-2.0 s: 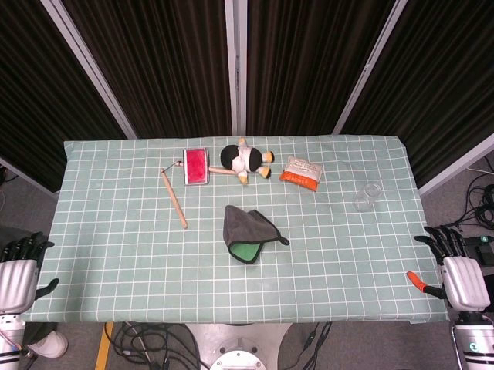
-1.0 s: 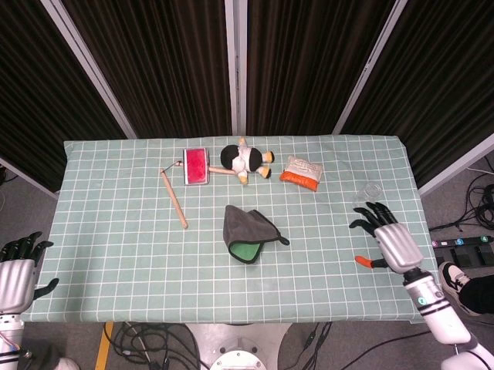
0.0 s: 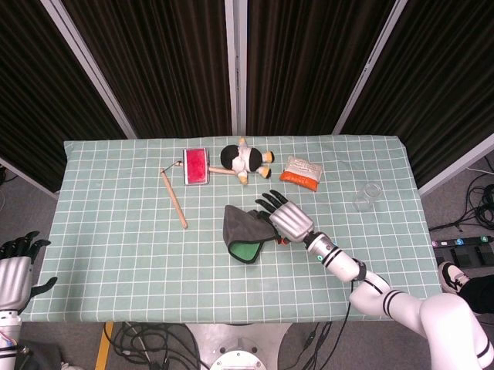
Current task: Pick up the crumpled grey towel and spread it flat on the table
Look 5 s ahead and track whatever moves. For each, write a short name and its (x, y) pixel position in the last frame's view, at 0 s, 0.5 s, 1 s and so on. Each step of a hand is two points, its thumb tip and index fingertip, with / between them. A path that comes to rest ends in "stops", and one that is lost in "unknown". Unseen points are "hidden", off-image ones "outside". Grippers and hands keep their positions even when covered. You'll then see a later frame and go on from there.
grey and green towel: (249, 233) (246, 233) (243, 234) (241, 231) (236, 208) (230, 203) (220, 206) (218, 206) (221, 203) (225, 203) (232, 205)
left robot hand: (56, 277)/(50, 242) (57, 276)/(50, 240) (73, 267)/(69, 232) (119, 250)/(118, 215) (163, 238)/(163, 204) (179, 235)/(178, 206) (194, 232)/(187, 209) (211, 232)/(201, 211) (219, 233)/(209, 214) (212, 232)/(206, 222) (201, 231)/(201, 225)
right robot hand: (276, 240)/(259, 217) (259, 235)/(247, 220) (250, 224)/(243, 217) (243, 212)/(237, 206) (237, 190)/(232, 182) (226, 183)/(219, 174) (210, 183)/(202, 175) (206, 181)/(199, 173) (212, 178)/(204, 170) (220, 183)/(213, 175) (241, 191)/(235, 185)

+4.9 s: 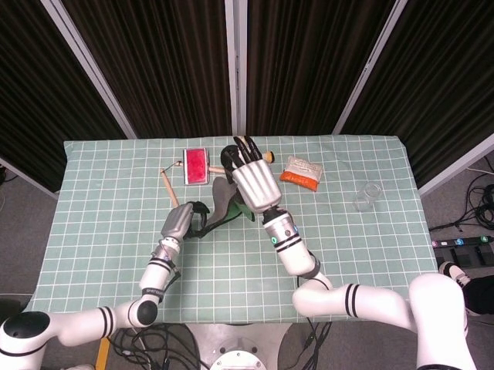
grey and green towel: (229, 203) (239, 210) (239, 203) (226, 184) (230, 209) (239, 225) (244, 233) (245, 237) (245, 237) (246, 237) (250, 245)
left robot hand: (203, 233)/(204, 226) (193, 225)/(191, 220) (179, 209)/(177, 204) (167, 184)/(165, 178) (177, 226)/(176, 220) (184, 256)/(185, 246) (187, 270)/(195, 241) (179, 265)/(187, 228) (169, 254)/(174, 217) (167, 251)/(171, 214) (169, 250)/(174, 213)
right robot hand: (236, 189)/(231, 183) (259, 198)/(253, 190) (274, 195)/(269, 184) (269, 180)/(266, 168) (278, 211)/(275, 202) (286, 239)/(284, 227) (286, 260)/(282, 230) (287, 266)/(284, 233) (280, 260)/(278, 242) (280, 262)/(278, 253) (293, 276)/(288, 268)

